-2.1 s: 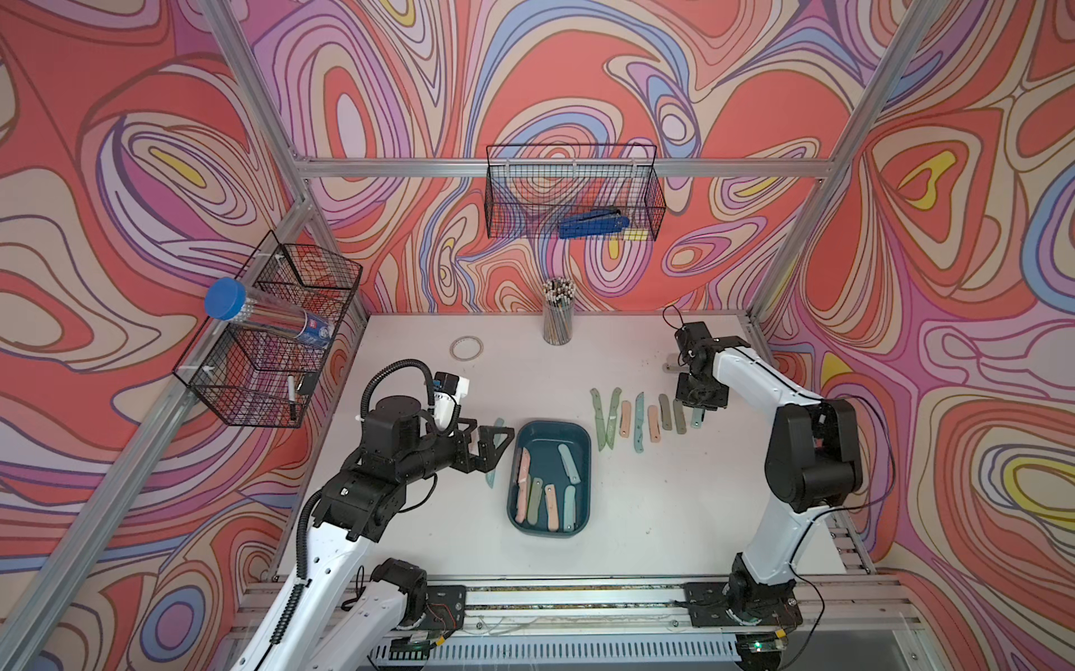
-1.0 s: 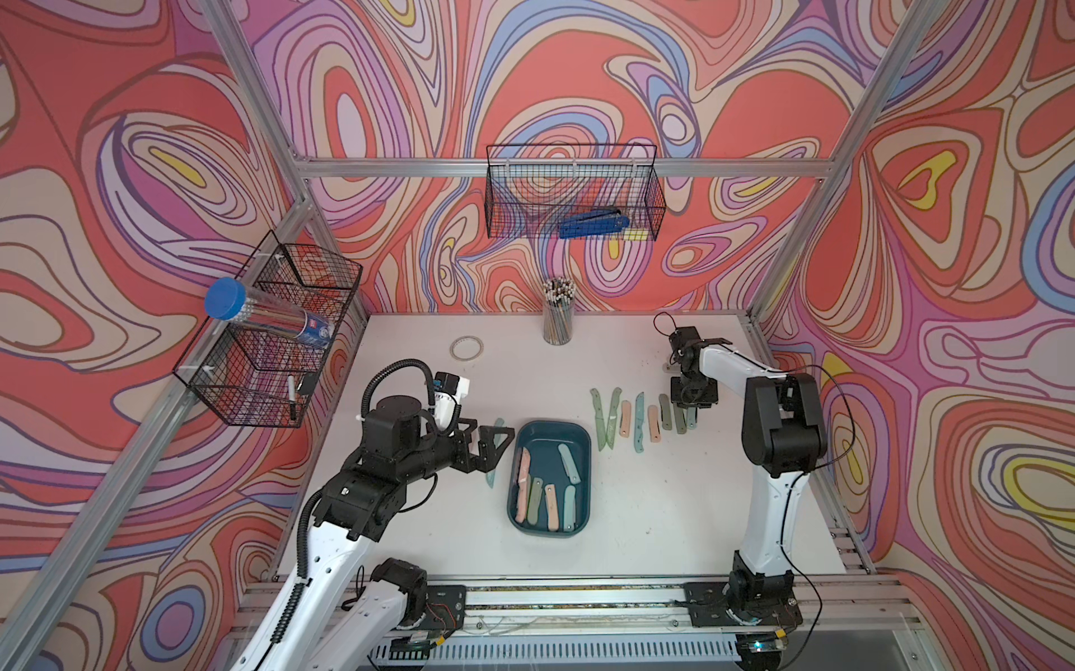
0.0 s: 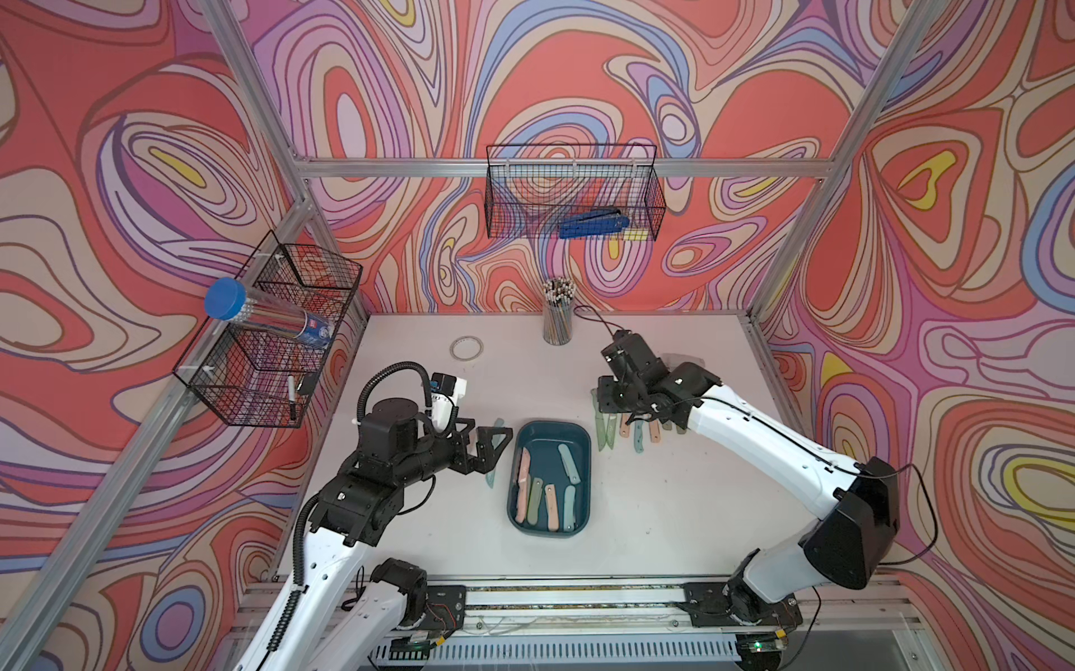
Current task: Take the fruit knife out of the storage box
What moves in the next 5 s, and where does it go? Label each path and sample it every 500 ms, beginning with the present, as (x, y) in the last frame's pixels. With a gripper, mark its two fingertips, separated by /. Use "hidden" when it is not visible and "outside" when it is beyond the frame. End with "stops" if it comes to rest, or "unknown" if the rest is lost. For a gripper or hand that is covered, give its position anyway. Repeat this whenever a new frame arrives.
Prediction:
robot's right gripper: (598, 393)/(617, 393) (532, 438)/(550, 434) (535, 453)/(554, 447) (533, 450)/(561, 440) (533, 451)/(571, 439) (535, 452)/(569, 441) (553, 454)/(575, 449) (556, 461)/(577, 457) (557, 459)/(568, 457) (556, 458)/(565, 457) (559, 435)/(568, 434)

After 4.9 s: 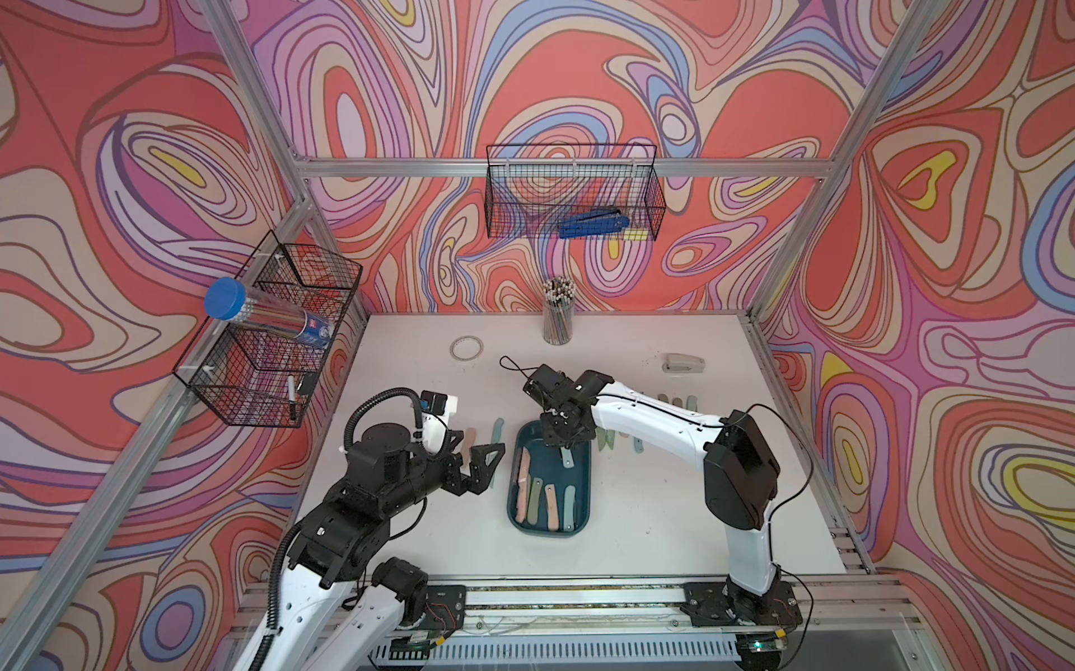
mint folded fruit knife: (564, 448) (608, 450) (616, 485) (609, 492) stops
long pink fruit knife: (522, 485) (522, 485) (522, 485) (522, 485) (522, 485) (521, 485) (520, 485) (519, 485) (519, 483) (533, 483) (569, 485)
robot's right gripper: (557, 438)/(566, 437) (603, 436)/(613, 436) (610, 473)/(620, 474) (602, 485)/(611, 486) (600, 483)/(617, 485) (563, 444)/(585, 446) (528, 465)/(545, 467) (513, 467)/(526, 468) (514, 465)/(518, 466) (524, 460)/(527, 460) (537, 446)/(540, 447)

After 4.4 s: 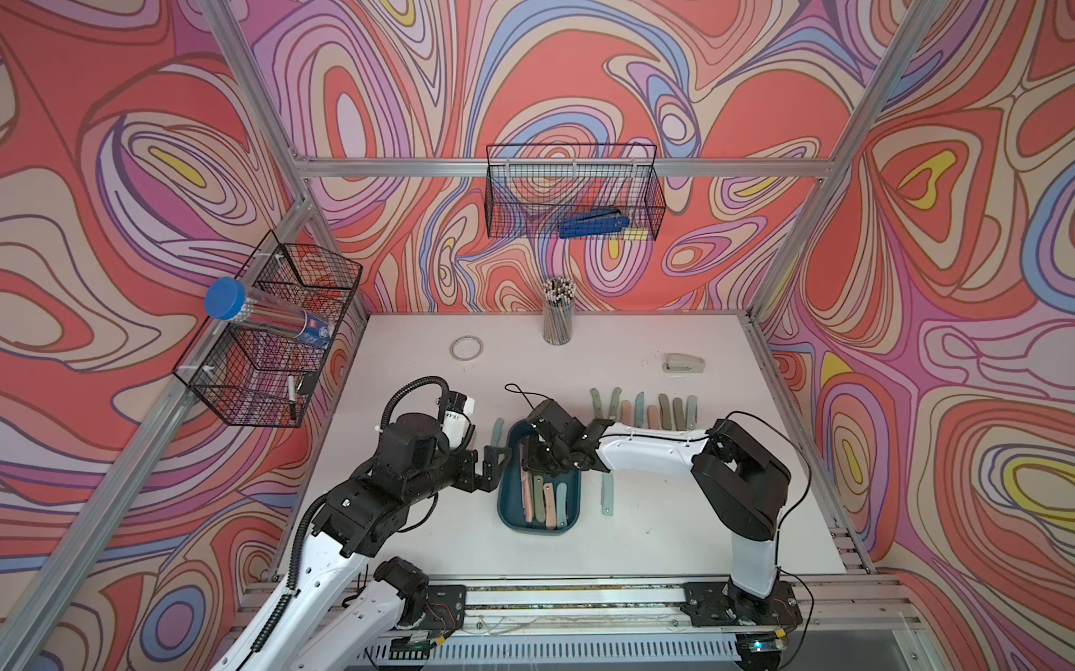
long pink fruit knife: (526, 483) (562, 485) (598, 487) (632, 488) (626, 486) stops
robot's left gripper: (469, 442)/(511, 453) (469, 442)/(511, 453) (479, 446)/(518, 459) (486, 447)/(524, 462) (486, 447)/(523, 461) (484, 446)/(522, 460) (473, 445)/(514, 455) (493, 464)/(525, 471) (522, 486)/(539, 489) stops
robot's right gripper: (522, 463)/(525, 464) (533, 450)/(536, 451) (574, 431)/(577, 432) (632, 467)/(635, 467) (624, 471)/(627, 472) (621, 465)/(627, 467) (623, 460)/(639, 466) (631, 448)/(652, 454) stops

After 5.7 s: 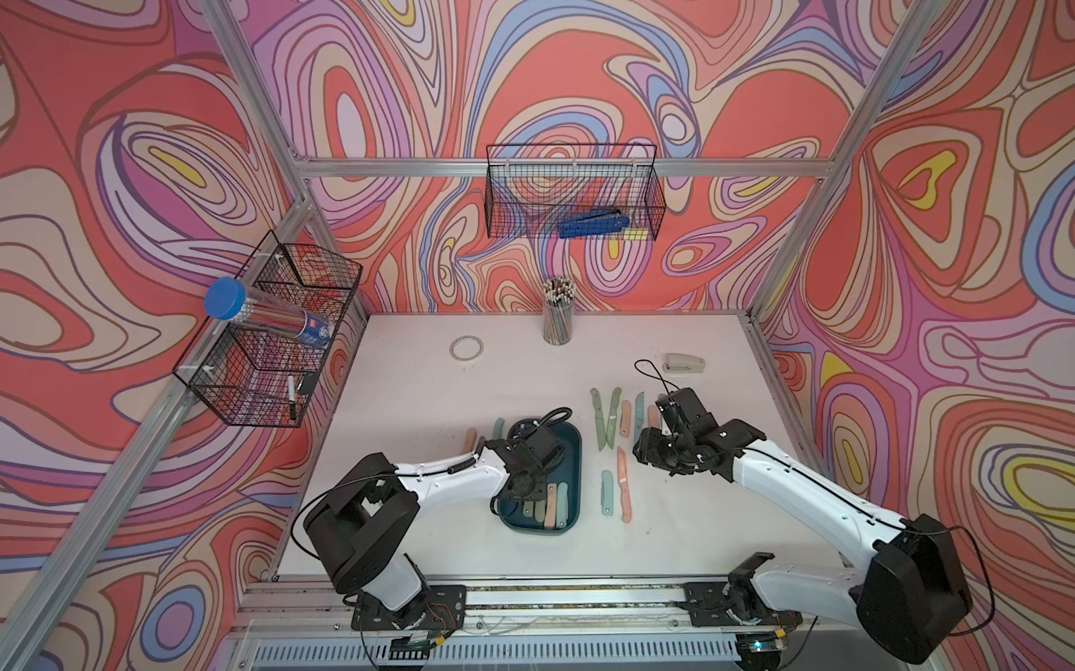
olive folded fruit knife: (529, 493) (529, 493) (532, 493) (528, 492) (524, 493) (524, 493) (526, 492) (531, 485) (522, 461) (498, 441) (483, 456)
robot's left gripper: (519, 487)/(535, 487) (523, 484)/(540, 485) (530, 483)/(540, 483) (529, 458)/(542, 459) (509, 485)/(541, 488) (516, 488)/(535, 489) (520, 489)/(535, 489) (526, 484)/(537, 484) (527, 459)/(538, 460) (476, 420)/(488, 419) (475, 441)/(485, 441)

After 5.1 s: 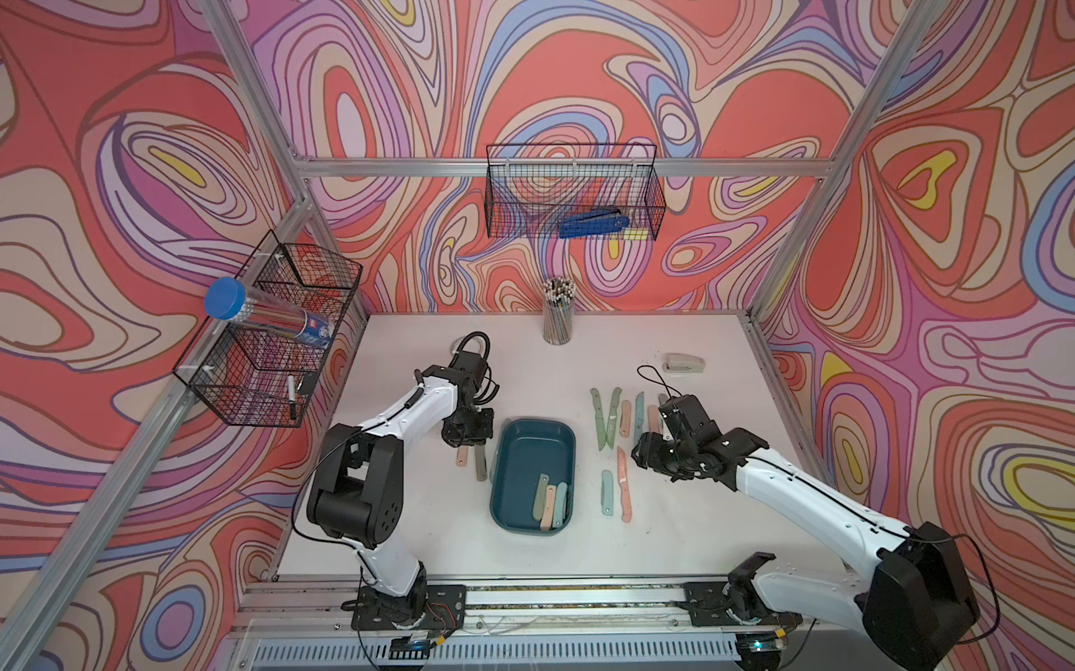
olive folded fruit knife: (541, 497) (541, 497) (541, 497) (541, 497) (541, 497) (541, 497) (539, 487) (537, 477) stops
peach folded fruit knife: (548, 507) (548, 507) (548, 507) (548, 507) (548, 507) (548, 507) (547, 496) (546, 485) stops
pale blue folded fruit knife: (559, 505) (559, 505) (559, 505) (559, 505) (559, 505) (559, 505) (559, 497) (558, 488) stops
robot's left gripper: (475, 443)/(485, 443) (472, 445)/(486, 444) (457, 420)/(493, 417) (470, 447)/(508, 453) (454, 444)/(494, 451) stops
robot's right gripper: (633, 454)/(656, 461) (633, 454)/(656, 461) (623, 445)/(645, 451) (547, 457)/(572, 456) (533, 493)/(557, 493) (529, 508)/(553, 506) (526, 505)/(552, 505) (532, 475)/(551, 476) (533, 467)/(546, 468) (529, 459)/(547, 460) (538, 463)/(555, 464)

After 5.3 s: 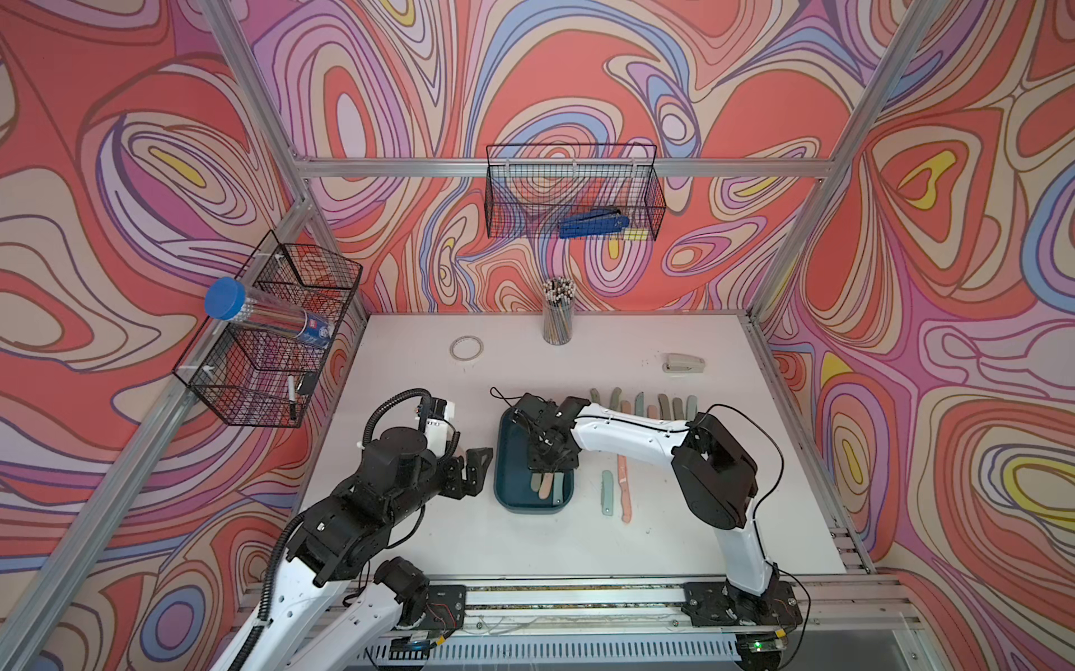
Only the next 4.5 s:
olive folded fruit knife: (536, 471) (536, 471) (535, 470) (534, 468) (533, 467) (534, 466) (533, 467) (531, 459) (539, 445) (580, 431)
robot's left gripper: (452, 444)/(492, 451) (452, 444)/(493, 451) (452, 444)/(493, 451) (452, 444)/(493, 451) (460, 446)/(502, 458) (464, 445)/(505, 460) (464, 445)/(505, 460) (464, 445)/(505, 460) (466, 446)/(506, 461) (478, 448)/(517, 463)
robot's right gripper: (537, 467)/(554, 467) (526, 466)/(544, 466) (529, 469)/(541, 469) (531, 466)/(539, 466) (531, 452)/(537, 452) (522, 460)/(538, 459) (524, 470)/(536, 468) (526, 468)/(535, 466) (530, 439)/(539, 438) (593, 431)/(602, 432)

